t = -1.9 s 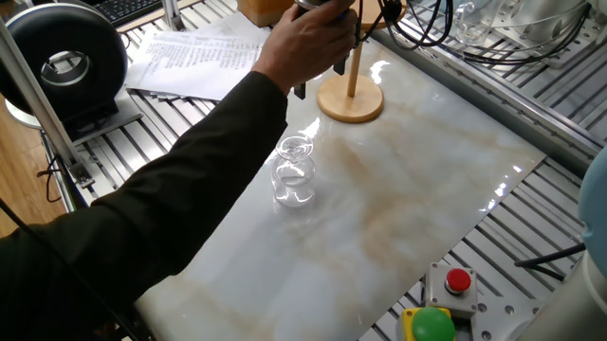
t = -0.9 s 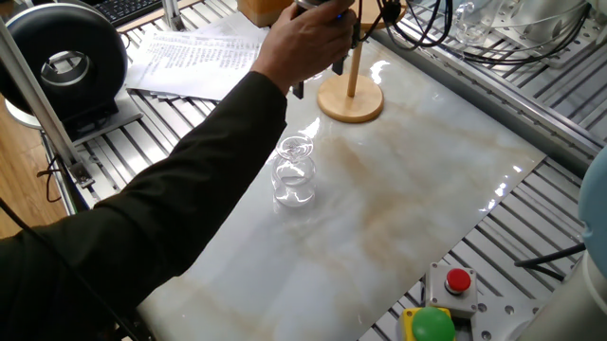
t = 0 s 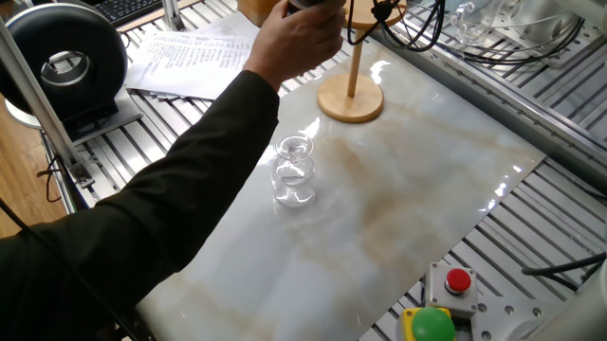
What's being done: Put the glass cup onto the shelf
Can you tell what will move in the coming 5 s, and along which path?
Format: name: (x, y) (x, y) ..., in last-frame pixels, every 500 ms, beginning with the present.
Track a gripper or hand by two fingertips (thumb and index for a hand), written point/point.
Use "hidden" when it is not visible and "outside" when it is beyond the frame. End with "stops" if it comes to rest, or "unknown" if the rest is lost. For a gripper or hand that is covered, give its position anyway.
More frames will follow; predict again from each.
clear stemmed glass cup: (294, 172) (294, 172) (294, 172) (294, 172) (294, 172) (294, 172) (278, 171) (275, 172) (279, 174) (287, 178) (295, 181)
hand on the right: (285, 1)/(342, 1) (284, 0)/(340, 0) (284, 0)/(341, 0) (285, 1)/(344, 1) (292, 77)/(349, 84) (280, 152)/(331, 156) (253, 172)/(300, 169) (251, 178)/(299, 173) (256, 184)/(304, 176) (263, 185)/(312, 181) (270, 186)/(319, 186)
gripper: (302, 69)/(303, 69) (304, 65)/(305, 65) (303, 71)/(304, 70) (304, 75)/(304, 74) (302, 79)/(303, 79) (298, 82)/(299, 82) (298, 81)/(299, 81) (297, 80)/(298, 80) (300, 80)/(301, 79) (289, 88)/(306, 78) (281, 94)/(311, 72)

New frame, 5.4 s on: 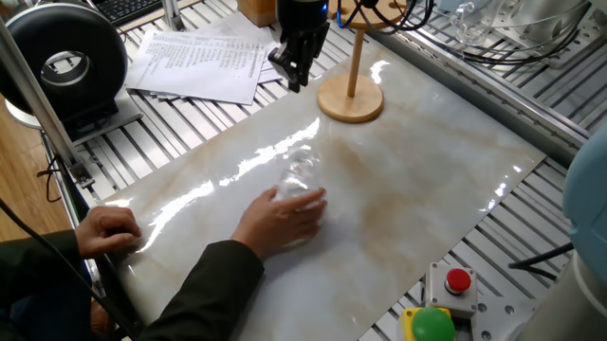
clear stemmed glass cup: (302, 184) (275, 168) (270, 166) (269, 171) (271, 172) (278, 165) (276, 163) (276, 163) (272, 158) stops
hand on the right: (275, 188)/(324, 190) (251, 182)/(299, 170) (247, 179)/(294, 167) (246, 181)/(294, 171) (247, 182)/(297, 172) (254, 174)/(303, 165) (252, 173)/(301, 164) (251, 174)/(300, 165) (248, 170)/(298, 160) stops
gripper: (280, 94)/(309, 70) (272, 100)/(299, 74) (253, 127)/(278, 97) (256, 142)/(279, 109) (272, 145)/(290, 110) (268, 141)/(285, 106) (263, 151)/(279, 115) (262, 152)/(278, 116) (262, 154)/(277, 117) (262, 155)/(276, 124) (260, 156)/(274, 128)

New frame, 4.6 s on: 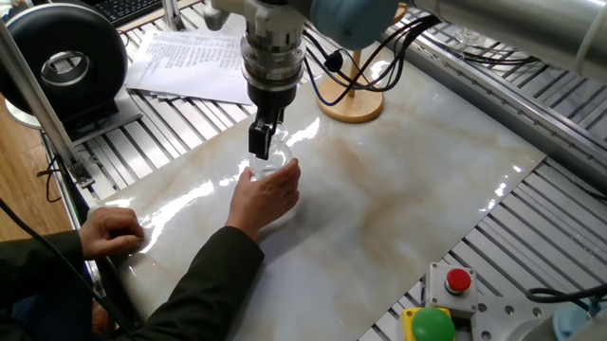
clear stemmed glass cup: (271, 156) (271, 156) (274, 157) (273, 153) (285, 124) (293, 92) (282, 83) (268, 80) (273, 70) (284, 59) (294, 48)
wooden glass rack: (357, 55) (357, 55) (357, 55) (357, 55) (357, 55) (357, 55) (357, 55) (357, 55) (359, 59) (371, 78) (383, 98)
hand on the left: (139, 242)/(143, 234) (139, 242)/(143, 234) (139, 242)/(143, 234) (139, 242)/(143, 234) (139, 242)/(143, 234) (142, 242)/(145, 233) (153, 241)/(154, 228) outside outside outside (152, 241)/(155, 226)
hand on the right: (248, 169)/(296, 159) (248, 169)/(296, 161) (251, 175)/(302, 167) (256, 187)/(303, 178) (259, 189)/(296, 181) (260, 188)/(290, 182) (276, 166)/(304, 160) (336, 76)/(370, 69) (342, 75)/(367, 70) (355, 96)/(377, 91) (368, 117)/(386, 111)
gripper: (261, 156)/(275, 125) (261, 155)/(273, 131) (270, 143)/(271, 142) (271, 135)/(271, 134) (281, 103)/(281, 103) (292, 70)/(292, 69) (275, 66)/(275, 65) (263, 59)/(263, 59) (271, 44)/(272, 43) (286, 29)/(286, 28) (290, 27)/(290, 27)

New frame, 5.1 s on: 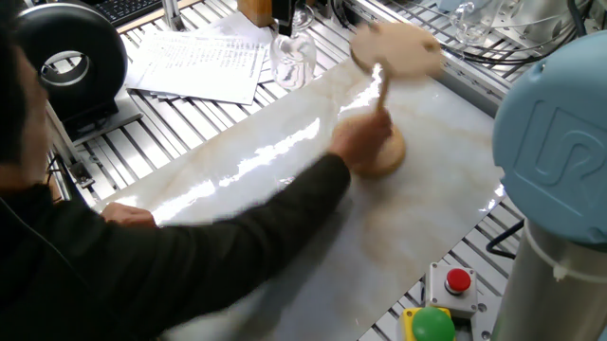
clear stemmed glass cup: (294, 48) (300, 48) (304, 55) (313, 68) (321, 81) (329, 92) (331, 97) (333, 103) (336, 108) (339, 110) (340, 114)
wooden glass rack: (383, 98) (354, 148) (358, 156) stops
hand on the right: (368, 117)/(386, 111) (344, 166)/(362, 163) (320, 194)/(339, 190) (282, 219)/(305, 213) (288, 221)/(317, 213) (293, 222)/(326, 213) (293, 222)/(324, 213) stops
gripper: (290, 27)/(290, 27) (296, 26)/(296, 26) (301, 30)/(301, 30) (308, 46)/(308, 46) (318, 60)/(318, 60) (325, 68)/(325, 68) (327, 75)/(328, 75) (331, 80)/(331, 79) (335, 83)/(335, 83) (339, 86)/(339, 85) (340, 90)/(341, 90)

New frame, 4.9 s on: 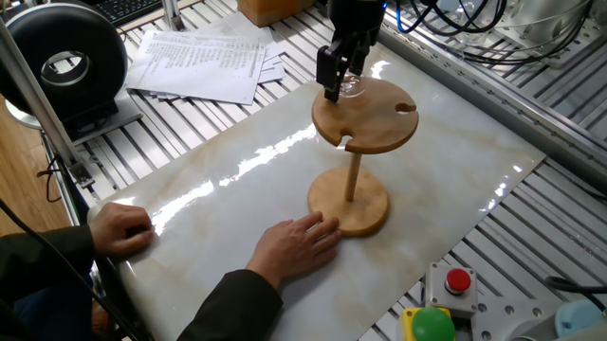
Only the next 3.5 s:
gripper: (341, 91)/(341, 90) (337, 98)/(346, 89) (330, 101)/(348, 81) (325, 101)/(348, 73) (326, 102)/(348, 73) (327, 102)/(349, 73) (325, 84)/(338, 67) (306, 51)/(307, 51)

